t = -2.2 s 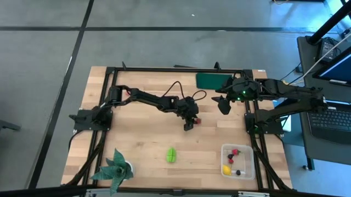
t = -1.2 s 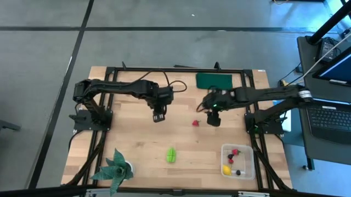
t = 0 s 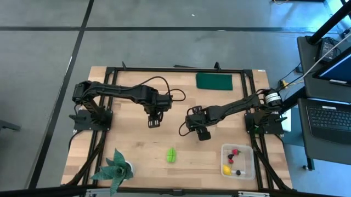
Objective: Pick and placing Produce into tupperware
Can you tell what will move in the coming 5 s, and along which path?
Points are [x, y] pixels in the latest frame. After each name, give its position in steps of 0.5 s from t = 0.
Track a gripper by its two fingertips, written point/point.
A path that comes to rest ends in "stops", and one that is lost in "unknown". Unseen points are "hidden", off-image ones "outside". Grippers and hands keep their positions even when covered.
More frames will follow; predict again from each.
robot's right gripper: [197, 129]/[195, 121] [197, 128]/[196, 120] [197, 127]/[196, 121] [201, 125]/[201, 121] [213, 131]/[215, 126] [232, 152]/[235, 148] [232, 159]/[236, 155] [232, 159]/[235, 156] [235, 163]/[241, 156] [219, 114]/[226, 107] [212, 97]/[220, 89]

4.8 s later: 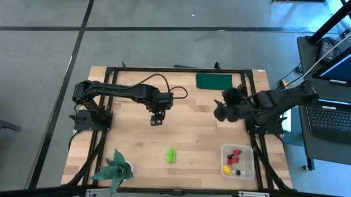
robot's left gripper: [160, 108]/[161, 116] [151, 104]/[155, 114] [139, 97]/[145, 104] [139, 96]/[145, 102] [137, 91]/[142, 97] [129, 90]/[136, 96] [127, 89]/[133, 93] [125, 90]/[131, 93] [127, 93]/[132, 95] [129, 96]/[132, 97] [135, 100]/[138, 102]
robot's right gripper: [215, 101]/[222, 94] [210, 94]/[218, 87] [205, 93]/[212, 86] [205, 93]/[212, 85] [206, 89]/[214, 81] [206, 87]/[214, 80] [203, 87]/[210, 80] stops

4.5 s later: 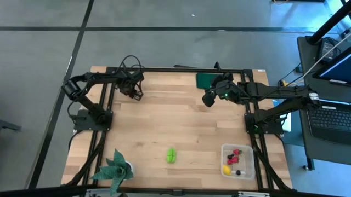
pink raspberry: hidden hidden hidden [185, 113] [194, 121] [195, 122] [194, 125] stops
robot's left gripper: [129, 96]/[132, 97] [135, 100]/[138, 102] [169, 98]/[170, 100] [189, 114]/[189, 116] [196, 122]/[196, 125] [196, 119]/[197, 123] [192, 116]/[193, 122] [172, 105]/[173, 112] [166, 105]/[167, 112] stops
robot's right gripper: [203, 88]/[210, 80] [203, 88]/[209, 80] [202, 87]/[209, 80] [207, 97]/[213, 90] [213, 105]/[219, 98] [213, 106]/[219, 99] [211, 108]/[217, 100] [201, 119]/[202, 110] [199, 120]/[200, 111] [196, 119]/[197, 110] [196, 128]/[196, 119]

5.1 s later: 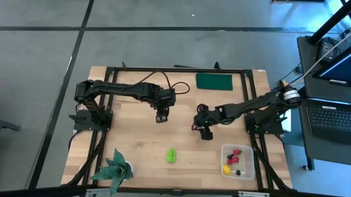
pink raspberry: [193, 126] hidden hidden hidden hidden hidden hidden hidden hidden [225, 156] [225, 156]
robot's right gripper: [196, 130]/[196, 120] [193, 132]/[193, 123] [194, 131]/[193, 125] [194, 128]/[194, 124] [217, 131]/[219, 128] [231, 155]/[234, 152] [233, 157]/[236, 155] [233, 163]/[238, 158] [223, 141]/[228, 135] [213, 115]/[218, 108] [212, 112]/[218, 105]

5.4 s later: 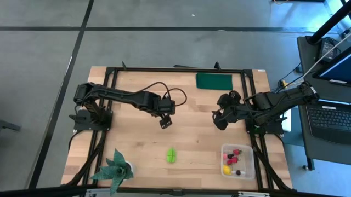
green starfruit: [171, 155] [171, 155] [171, 155] [171, 155] [171, 156] [170, 155] [170, 153] [169, 152] [169, 151] [168, 150] [173, 139]
robot's left gripper: [162, 108]/[167, 118] [151, 118]/[160, 125] [154, 131]/[164, 137] [169, 145]/[178, 150] [167, 152]/[177, 157] [166, 154]/[177, 158] [164, 155]/[175, 158] [164, 153]/[175, 154] [163, 151]/[174, 150] [164, 151]/[171, 151] [168, 142]/[175, 145]
robot's right gripper: [212, 112]/[217, 105] [213, 116]/[216, 107] stops

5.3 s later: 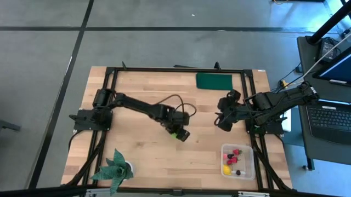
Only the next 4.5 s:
green starfruit: [177, 131] [192, 111] [195, 114] [195, 118] [195, 120] [197, 124] [198, 130] stops
robot's left gripper: [177, 134]/[182, 138] [194, 110]/[196, 115] [196, 113]/[198, 119] [196, 119]/[198, 126] [196, 120]/[198, 126] [196, 120]/[198, 127] [188, 112]/[191, 121] [160, 111]/[163, 121] [153, 117]/[156, 128] [152, 118]/[156, 128]
robot's right gripper: [215, 114]/[218, 105] [222, 110]/[228, 103] [221, 108]/[228, 102] [221, 108]/[228, 102] [221, 108]/[228, 102] [221, 108]/[228, 102] [215, 111]/[220, 102] [212, 111]/[215, 102] [208, 120]/[209, 107] [207, 133]/[200, 120]

